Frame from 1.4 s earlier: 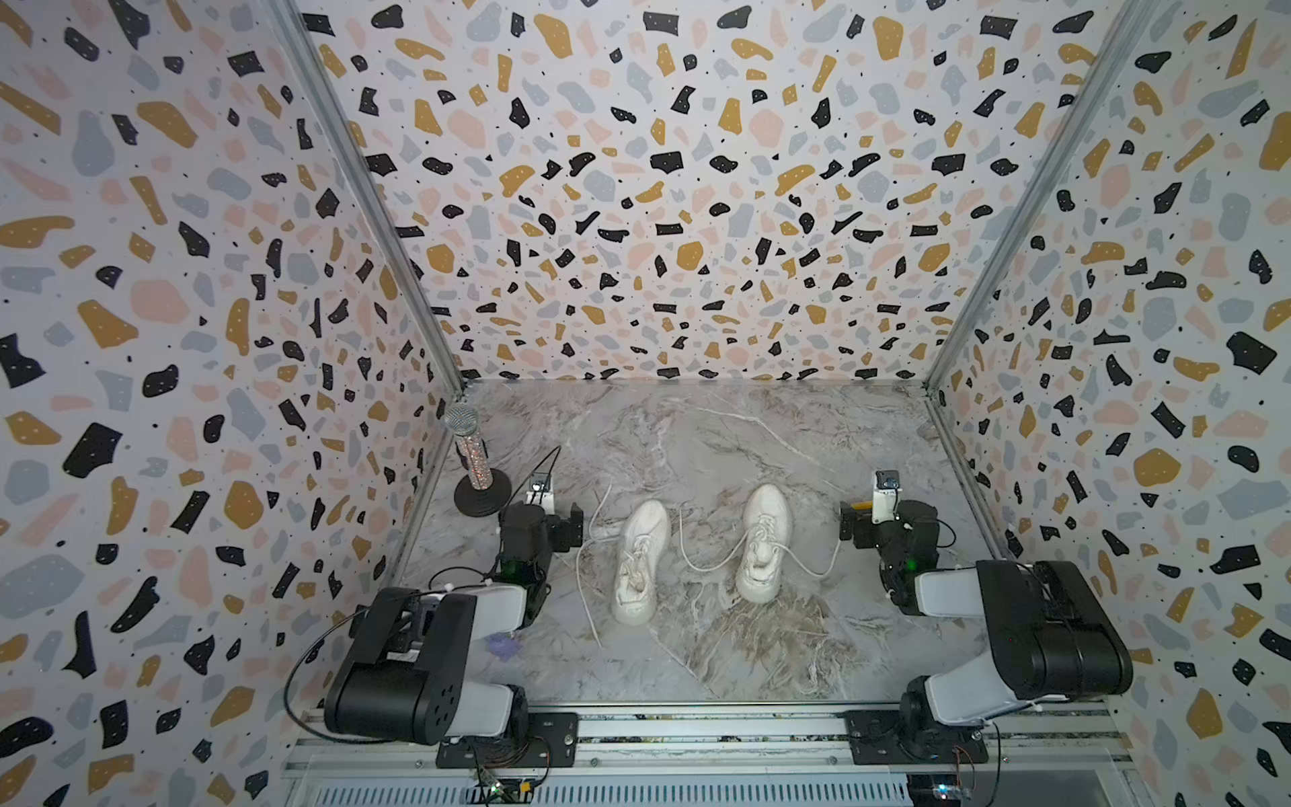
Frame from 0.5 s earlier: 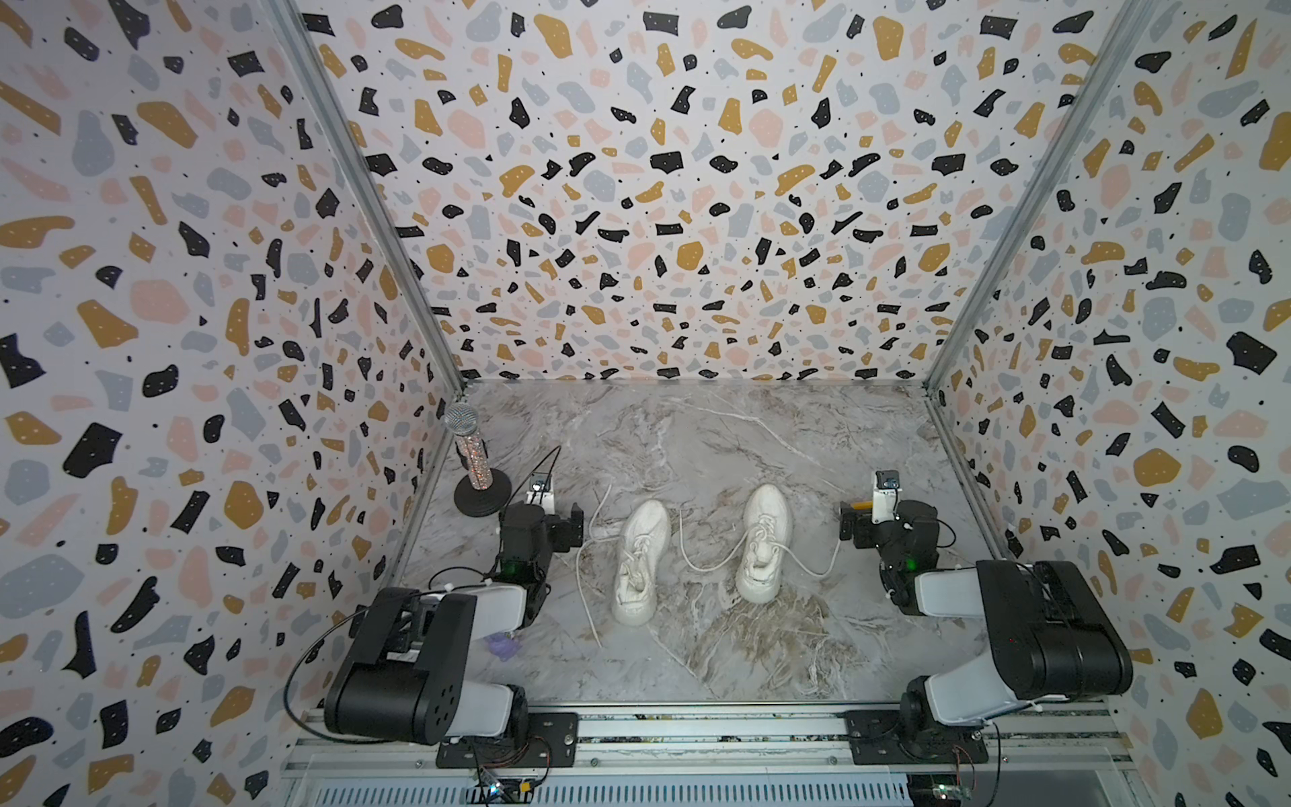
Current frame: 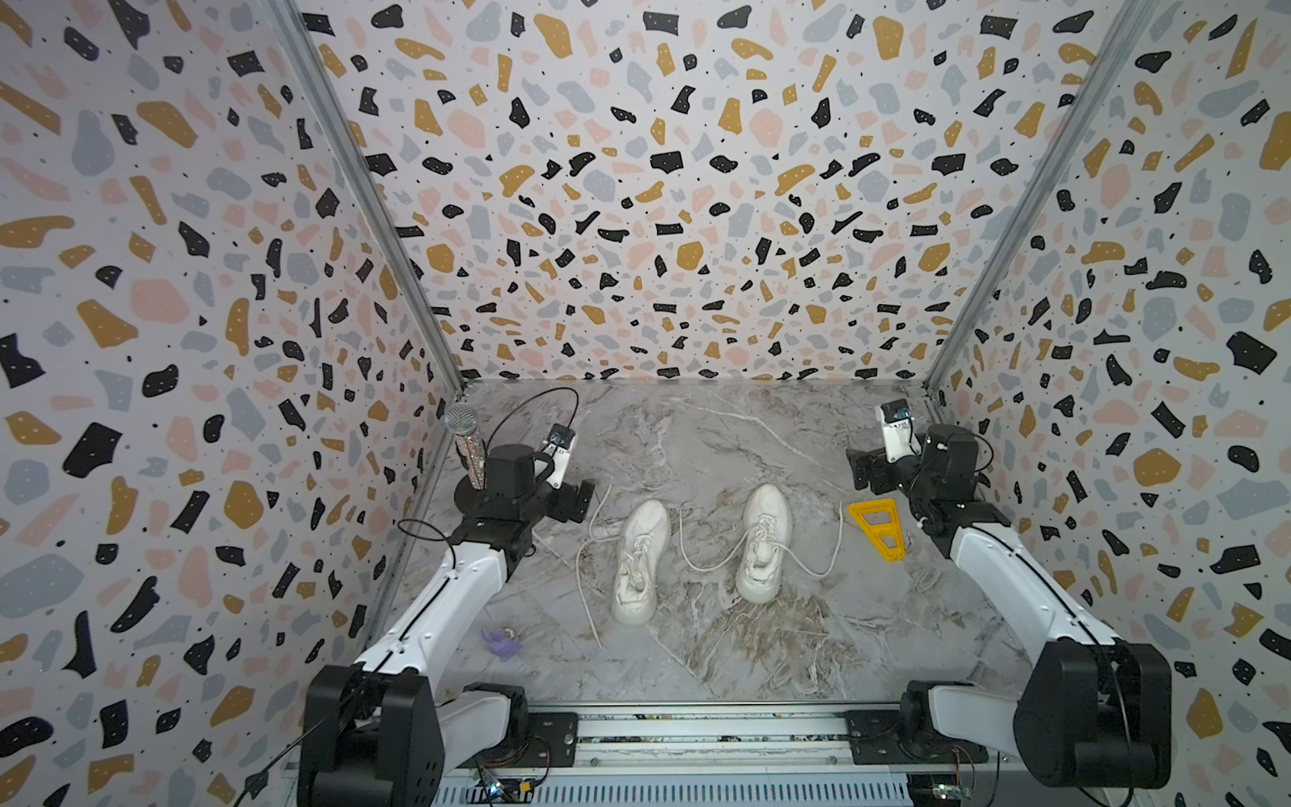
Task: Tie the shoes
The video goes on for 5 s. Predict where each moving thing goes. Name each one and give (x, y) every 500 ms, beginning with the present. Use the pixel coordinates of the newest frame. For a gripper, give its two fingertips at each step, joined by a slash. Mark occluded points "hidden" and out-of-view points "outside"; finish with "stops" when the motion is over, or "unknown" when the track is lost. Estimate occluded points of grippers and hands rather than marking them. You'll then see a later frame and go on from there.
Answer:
white lace-up sneaker: (765, 543) (765, 542) (766, 541) (774, 539) (789, 535) (789, 535) (790, 531) (797, 513) (803, 498) stops
left gripper: (543, 480)/(591, 484) (553, 531)/(594, 533) (564, 583)/(597, 582) (583, 611)/(611, 610) (604, 602)/(630, 602) (593, 589)/(618, 579) (595, 589)/(619, 579) (594, 589)/(618, 579) (592, 588)/(616, 578) (586, 584)/(610, 572) (583, 581)/(607, 567)
right gripper: (849, 454)/(896, 446) (821, 489)/(857, 489) (793, 524)/(818, 531) (787, 537)/(805, 549) (800, 521)/(819, 534) (770, 525)/(792, 535) (761, 530)/(783, 542) (765, 506)/(784, 519) (762, 491)/(779, 504) (731, 514)/(754, 521) (723, 525)/(744, 531)

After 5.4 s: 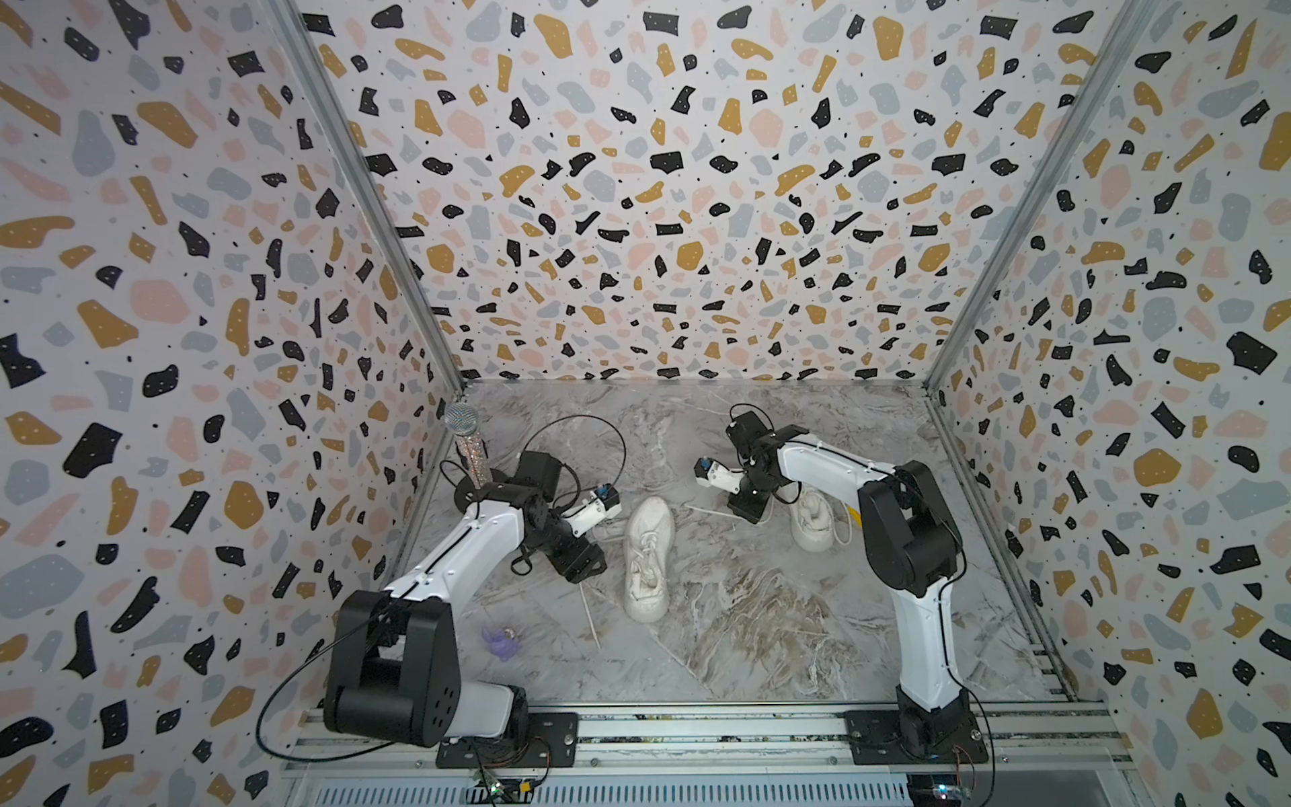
left gripper: (583, 581)/(607, 567) (583, 581)/(607, 567) (581, 582)/(605, 569) (578, 579)/(603, 567) (579, 555)/(602, 545) (591, 516)/(608, 508) (604, 477)/(614, 470) (615, 447)/(621, 440) (589, 477)/(600, 465) (577, 557)/(593, 544) (577, 599)/(591, 593)
right gripper: (732, 512)/(750, 523) (742, 486)/(762, 496) (742, 481)/(761, 493) (743, 478)/(761, 491) (744, 487)/(764, 493) (742, 490)/(763, 497) (740, 494)/(762, 501) (738, 498)/(761, 506) (740, 506)/(764, 514) (744, 513)/(767, 521) (744, 516)/(767, 525)

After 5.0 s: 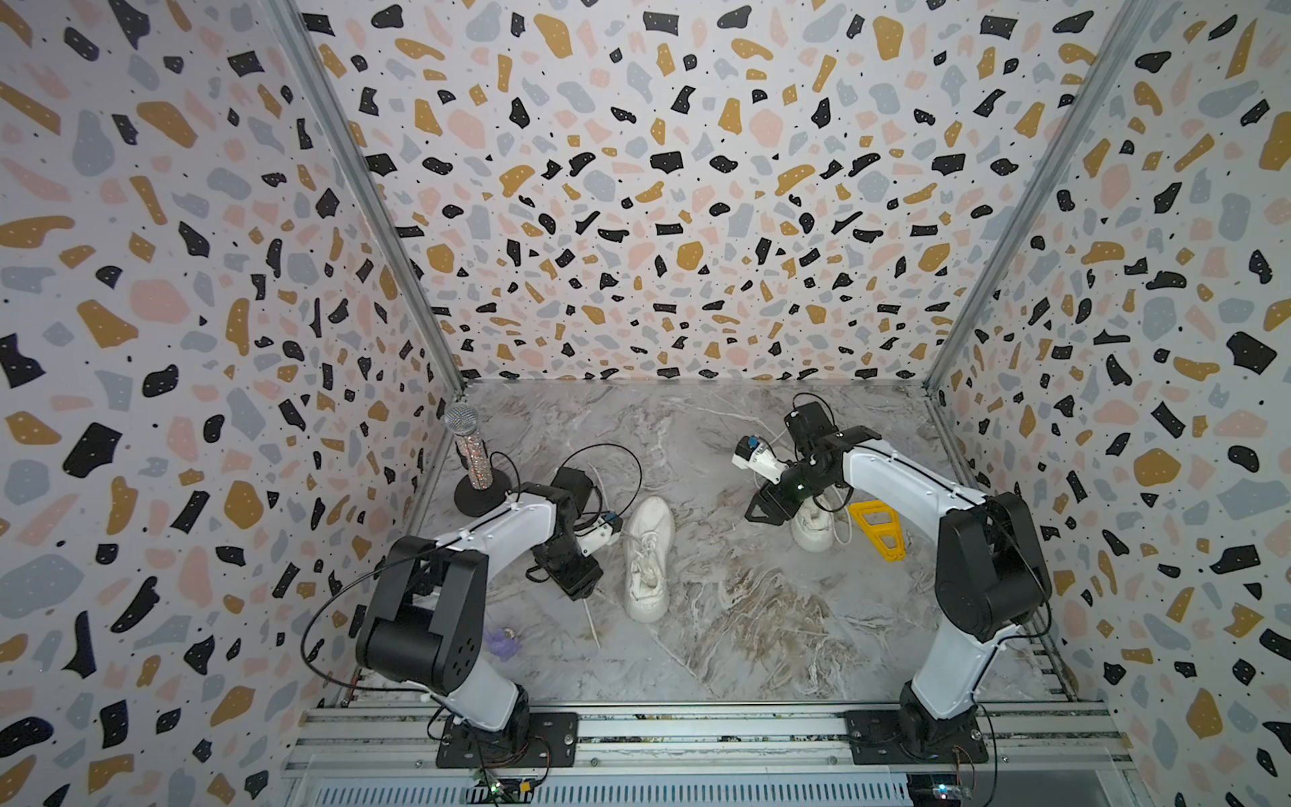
left gripper: (577, 599)/(591, 593) (565, 585)/(573, 583) (560, 516)/(568, 517) (530, 527)/(538, 530) (516, 550)/(524, 554) (545, 541)/(553, 545) (587, 500)/(593, 504) (593, 488)/(599, 492) (597, 488)/(603, 492) (613, 500)/(623, 499) (629, 514)/(643, 508)
right gripper: (744, 516)/(767, 525) (744, 516)/(767, 525) (749, 513)/(772, 521) (740, 512)/(763, 521) (702, 512)/(723, 519) (674, 510)/(693, 516) (720, 508)/(740, 516) (732, 506)/(752, 514) stops

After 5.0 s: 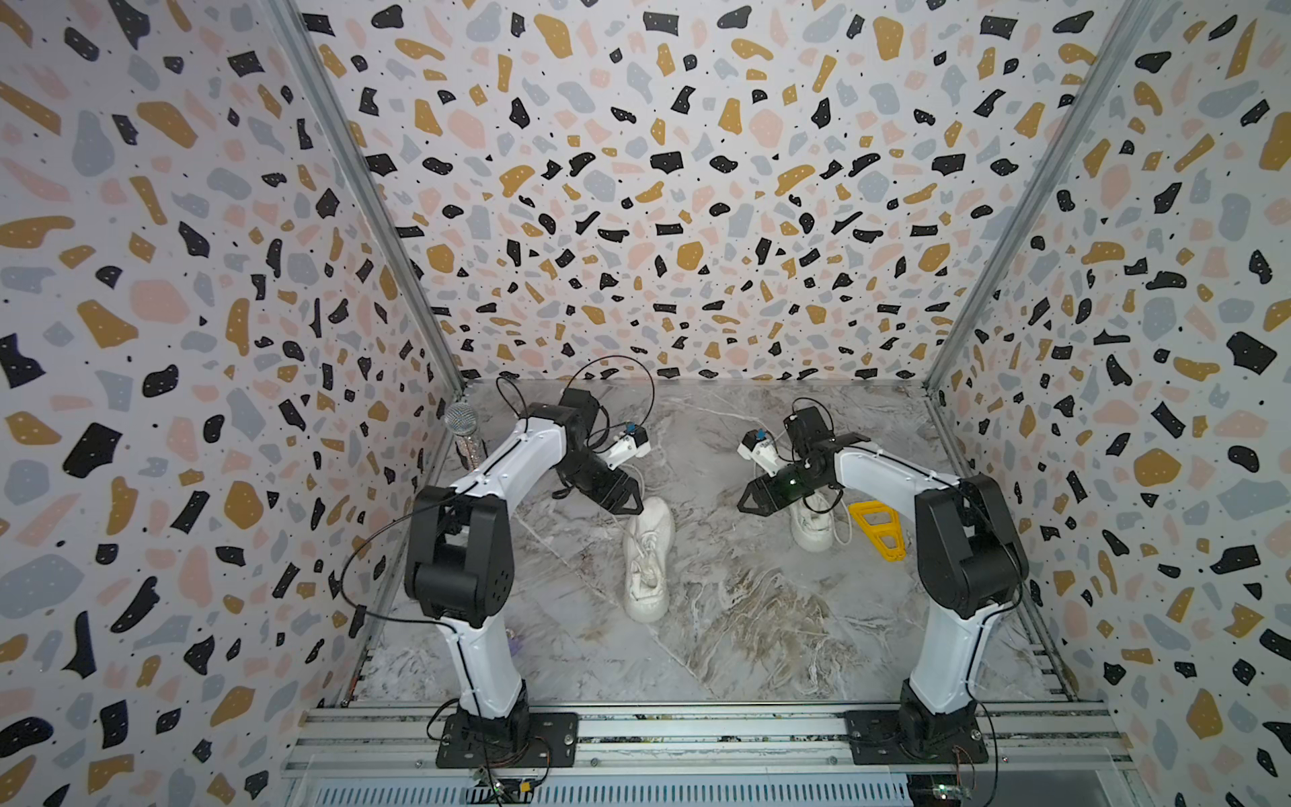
left gripper: (629, 514)/(643, 508) (635, 534)/(645, 529) (630, 540)/(639, 536) (625, 547)/(633, 543) (621, 550)/(629, 546) (614, 548)/(626, 544) (622, 557)/(636, 549) (632, 563)/(648, 555) stops

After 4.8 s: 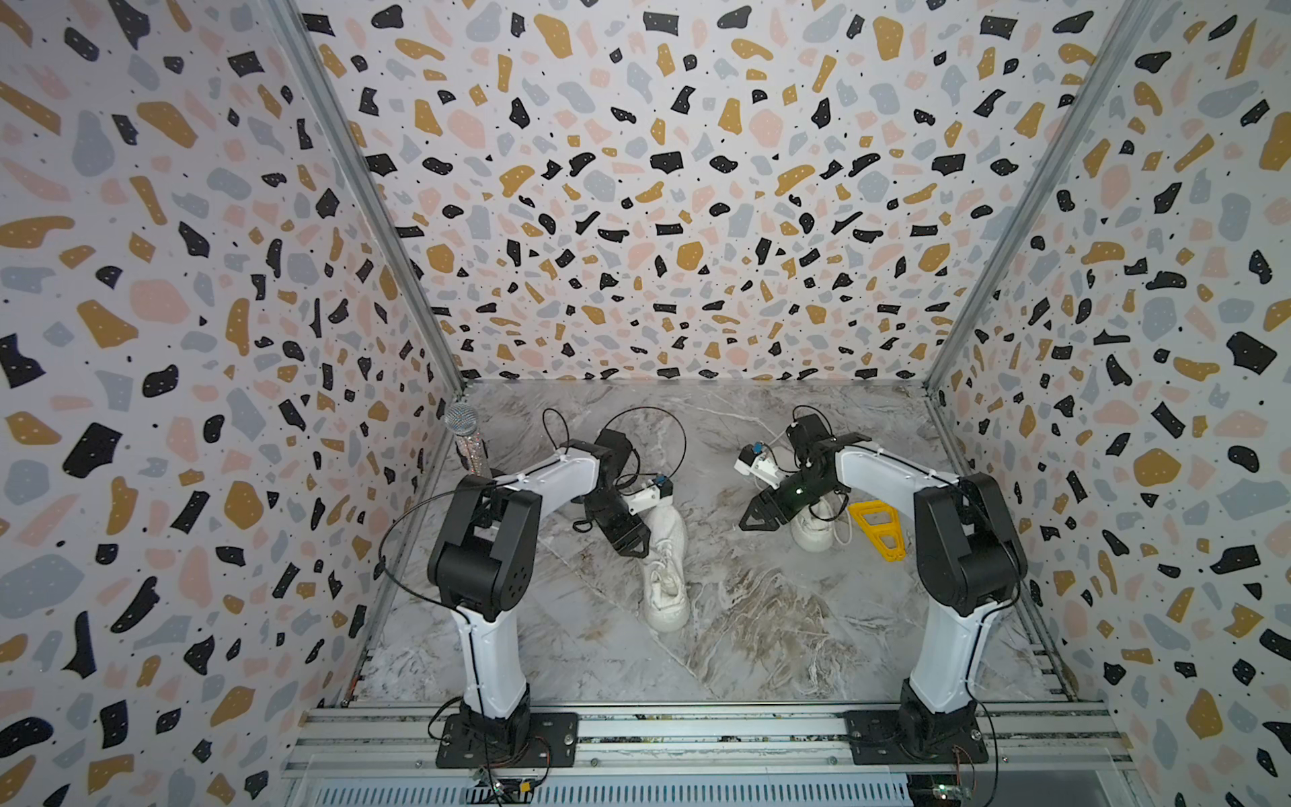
left gripper: (635, 559)/(648, 553) (629, 551)/(640, 546) (623, 544)/(633, 540) (627, 536)/(636, 532) (632, 529)/(639, 525) (620, 539)/(628, 535) (622, 551)/(630, 547) stops
right gripper: (738, 525)/(762, 531) (739, 526)/(764, 532) (739, 525)/(764, 531) (716, 527)/(742, 533) (675, 541)/(702, 551) (675, 549)/(702, 557) (686, 541)/(710, 549) (688, 542)/(712, 550) (682, 544)/(708, 553) (676, 547)/(702, 555) (650, 561)/(678, 569)

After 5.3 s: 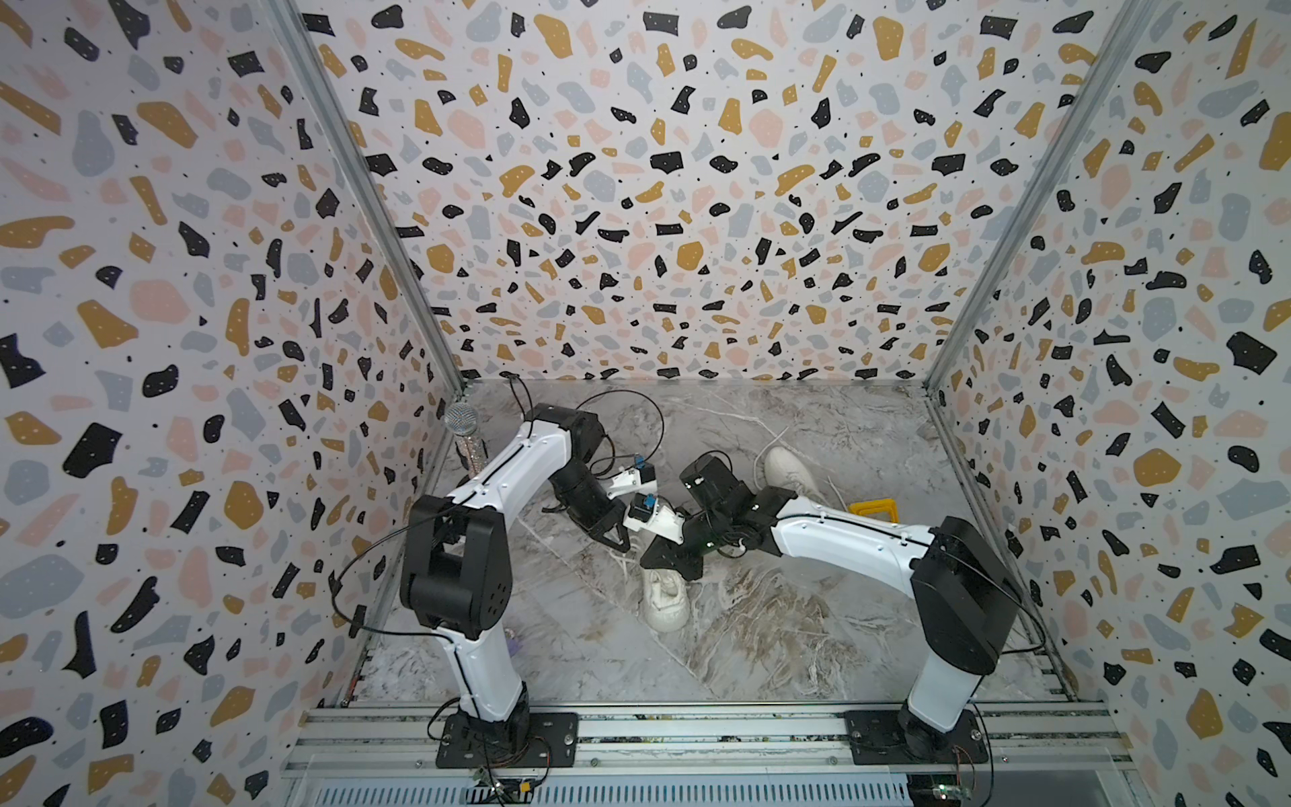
right gripper: (639, 563)/(668, 571) (639, 553)/(668, 568) (648, 549)/(671, 569) (656, 553)/(676, 573) (668, 560)/(688, 571) (674, 576)/(688, 583) (696, 571)/(706, 579) (702, 561)/(712, 571) (672, 547)/(698, 557) (668, 543)/(692, 556) (665, 539)/(686, 555)

